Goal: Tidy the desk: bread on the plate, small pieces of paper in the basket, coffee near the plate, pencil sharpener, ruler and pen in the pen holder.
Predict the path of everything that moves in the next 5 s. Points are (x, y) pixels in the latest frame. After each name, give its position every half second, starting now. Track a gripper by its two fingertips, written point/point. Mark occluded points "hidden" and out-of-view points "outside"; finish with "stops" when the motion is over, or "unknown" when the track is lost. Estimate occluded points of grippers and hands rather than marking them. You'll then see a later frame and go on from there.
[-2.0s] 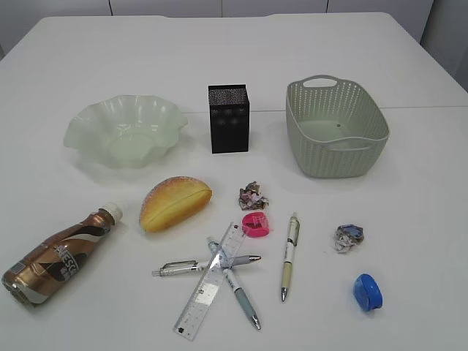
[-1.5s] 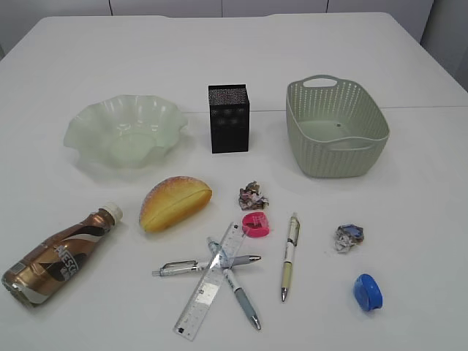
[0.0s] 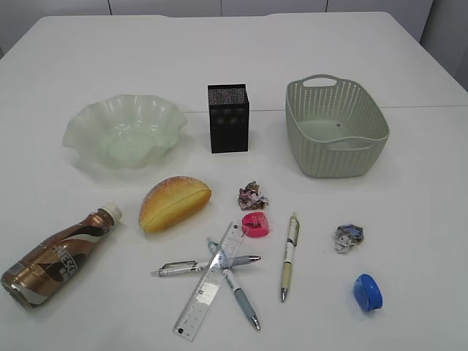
bread roll: (175, 203) (175, 203) (175, 203) (175, 203) (175, 203) (175, 204) (175, 205) (175, 206) (164, 190) (144, 159) (124, 127)
robot's left gripper: outside outside/(30, 63) (73, 116)/(104, 135) (124, 125)/(154, 143) (154, 143)/(181, 159) (160, 159)/(191, 178) (165, 184)/(194, 203) (168, 204)/(188, 218) (180, 169)/(191, 175) (168, 102)/(181, 108) (102, 79)/(115, 82)

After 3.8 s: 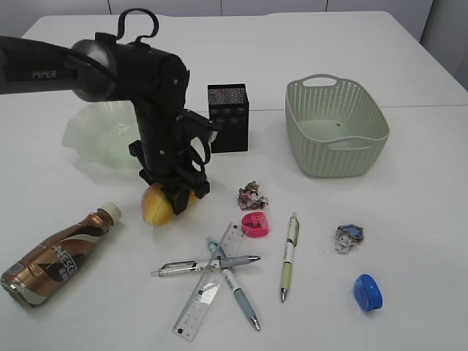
bread roll: (170, 200) (150, 169) (130, 137) (110, 106) (128, 126) (130, 130) stops
robot's left gripper: (169, 199)/(180, 206) (194, 115)/(206, 120) (117, 80)/(130, 84) (109, 97)/(122, 100) (116, 112)/(146, 116) (111, 103)/(146, 107) (138, 72)/(170, 71) (163, 72)/(195, 76) (129, 58)/(165, 64) (49, 74)/(91, 86) outside/(17, 83)
robot's right gripper: outside outside outside outside outside outside outside outside outside (440, 152)/outside (361, 177)/(404, 168)

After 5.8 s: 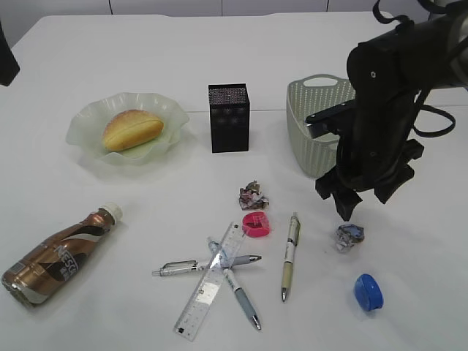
blue-grey crumpled paper: (349, 238) (349, 238) (350, 234) (349, 234) (349, 237) (349, 238) (349, 238) (342, 231) (325, 213) (309, 196) (300, 144)
robot's right gripper: (345, 214)/(378, 199) (330, 228)/(363, 216) (333, 248)/(365, 234) (329, 245)/(362, 231) (329, 244)/(361, 231) (330, 245)/(363, 232) (330, 245)/(362, 232) (329, 248)/(361, 235) (344, 242)/(347, 241) (331, 214)/(331, 214) (295, 166)/(296, 166)

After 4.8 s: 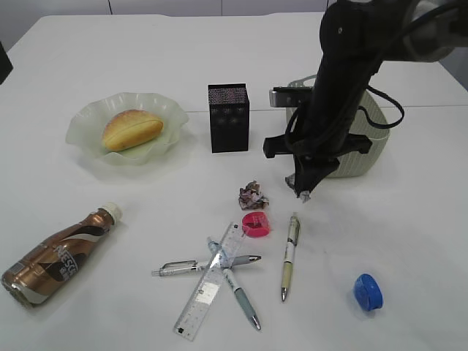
blue-grey crumpled paper: (299, 186) (301, 81) (388, 57) (365, 87) (351, 90) (344, 86) (336, 117) (333, 127) stops
robot's left gripper: outside outside/(4, 73) outside/(14, 75) outside/(15, 75) outside/(18, 76) outside/(18, 76) outside/(18, 76) outside/(14, 76) outside/(18, 80) outside/(22, 83) outside/(30, 84)
robot's right gripper: (301, 191)/(301, 191) (301, 92)/(302, 92) (388, 58)/(389, 58) (360, 95)/(360, 95) (345, 97)/(346, 97) (344, 92)/(348, 91) (327, 92)/(357, 87) (322, 87)/(352, 85) (312, 71)/(342, 72) (261, 111)/(294, 104) (250, 161)/(281, 150)

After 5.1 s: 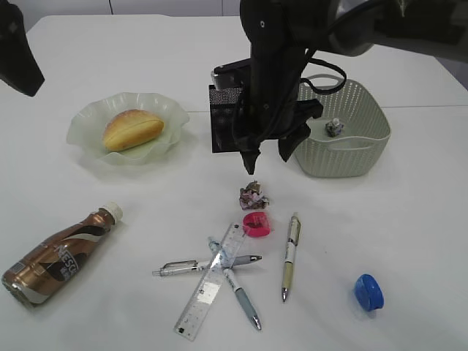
pink-brown crumpled paper: (253, 197) (253, 197) (253, 197) (253, 197) (253, 197) (253, 197) (253, 197) (253, 197) (252, 191) (250, 182) (243, 148)
robot's right gripper: (251, 167)/(281, 156) (250, 183)/(279, 172) (238, 175)/(267, 165) (234, 173)/(264, 165) (241, 196)/(269, 188) (238, 198)/(267, 189) (237, 197)/(265, 189) (238, 202)/(266, 193) (240, 205)/(264, 198) (251, 195)/(252, 195) (233, 164)/(234, 164)

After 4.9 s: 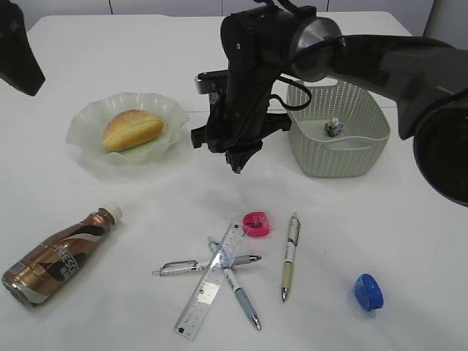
pink-brown crumpled paper: (237, 160) (264, 109) (366, 83) (359, 96) (355, 104) hidden hidden hidden hidden hidden hidden
robot's left gripper: outside/(31, 84) outside/(31, 84) outside/(31, 84) outside/(31, 84) outside/(31, 84) outside/(31, 84) outside/(36, 89) (14, 115)/(59, 127) (14, 178)/(54, 197) (19, 185)/(59, 202) (31, 212)/(69, 229)
robot's right gripper: (235, 165)/(237, 164) (260, 117)/(262, 117) (363, 89)/(364, 89) (355, 102)/(358, 102) (339, 102)/(369, 103) (337, 87)/(369, 90) (383, 61)/(423, 62) (432, 148)/outside (464, 118)/outside (463, 142)/outside (466, 147)/outside

